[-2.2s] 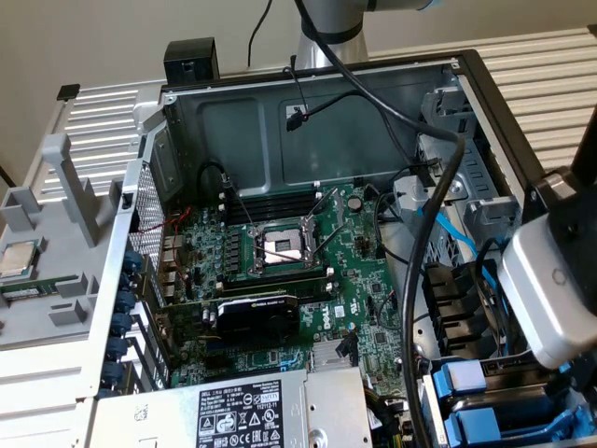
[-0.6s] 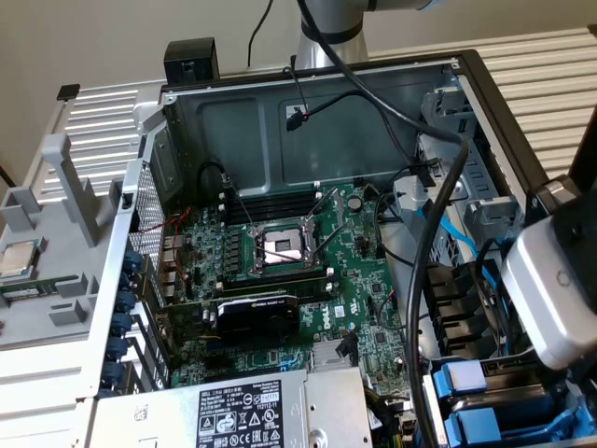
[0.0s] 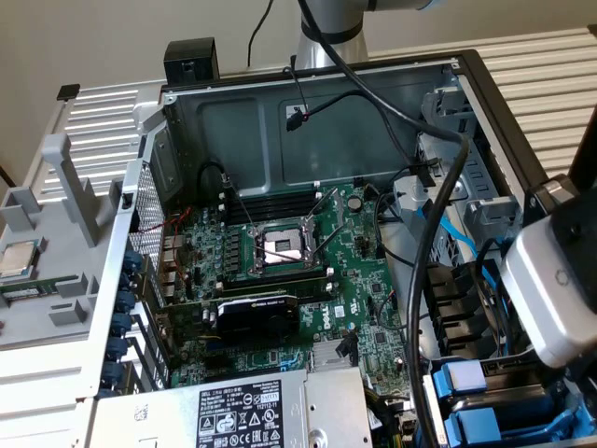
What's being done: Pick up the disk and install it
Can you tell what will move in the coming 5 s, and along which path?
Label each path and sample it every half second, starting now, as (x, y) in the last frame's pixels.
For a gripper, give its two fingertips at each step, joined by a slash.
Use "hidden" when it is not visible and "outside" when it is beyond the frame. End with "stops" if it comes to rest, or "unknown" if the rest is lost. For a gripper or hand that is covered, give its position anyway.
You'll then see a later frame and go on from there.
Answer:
black robot gripper: (552, 391)/(547, 380) (556, 392)/(550, 380) (560, 392)/(554, 381) (562, 392)/(556, 381) (563, 393)/(557, 382) (564, 394)/(559, 383) stops

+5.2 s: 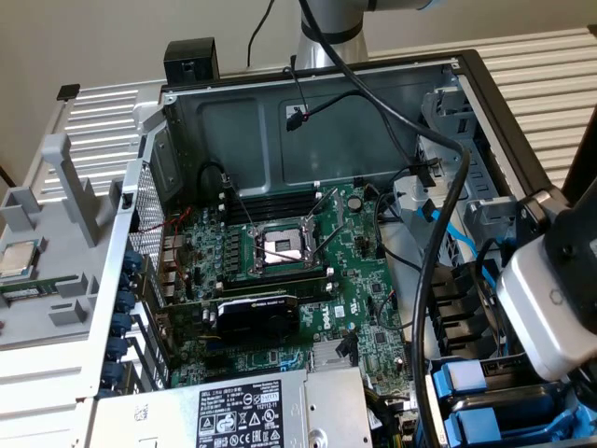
black robot gripper: (569, 394)/(563, 383) (569, 394)/(563, 383) (569, 392)/(563, 381) (568, 388)/(562, 377) (563, 377)/(558, 366) (556, 369)/(550, 358) (551, 365)/(545, 354) (547, 363)/(541, 352) (546, 362)/(540, 350) (545, 361)/(539, 349) (542, 360)/(535, 348)

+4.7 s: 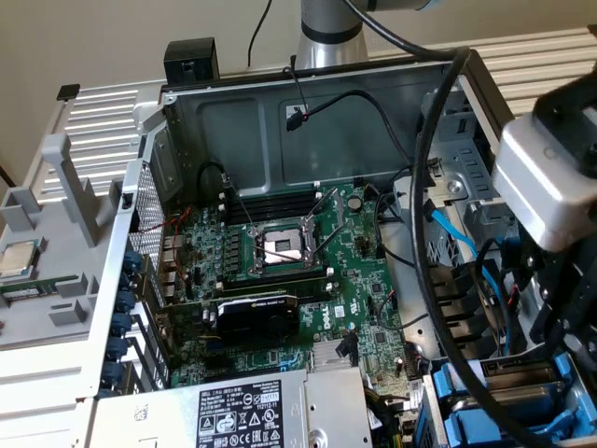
black robot gripper: (544, 360)/(537, 348) (540, 360)/(533, 348) (538, 359)/(530, 347) (535, 357)/(528, 346) (535, 356)/(527, 345) (534, 355)/(527, 344) (534, 354)/(527, 342) (534, 347)/(526, 336) (533, 342)/(525, 331) stops

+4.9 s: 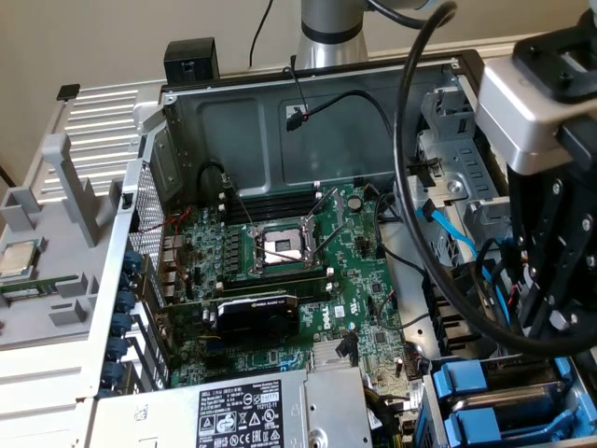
black robot gripper: (531, 343)/(523, 331) (528, 345)/(521, 333) (525, 346)/(518, 335) (521, 347)/(515, 336) (519, 348)/(513, 337) (518, 348)/(512, 337) (518, 348)/(512, 337) (517, 347)/(512, 336) (516, 342)/(511, 331) stops

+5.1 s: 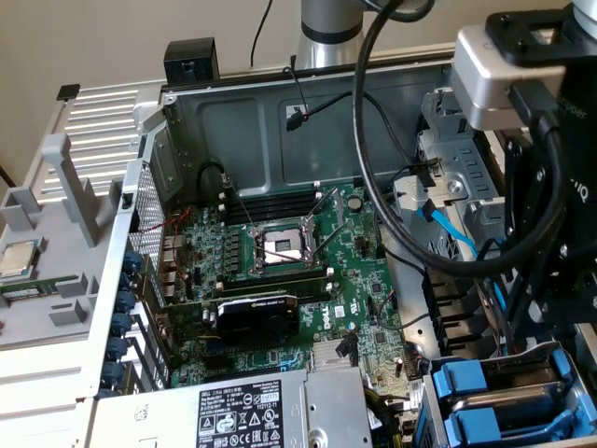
black robot gripper: (511, 341)/(506, 329) (509, 342)/(504, 331) (509, 344)/(503, 333) (509, 345)/(504, 333) (510, 345)/(505, 334) (511, 347)/(505, 336) (512, 348)/(506, 337) (512, 350)/(507, 339) stops

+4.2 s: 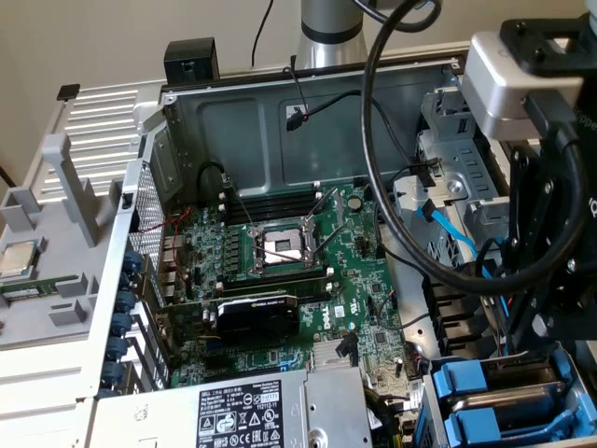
black robot gripper: (513, 352)/(507, 341) (513, 353)/(507, 342) (513, 355)/(507, 344) (512, 357)/(507, 345) (512, 358)/(507, 347) (512, 360)/(506, 349) (511, 361)/(506, 350) stops

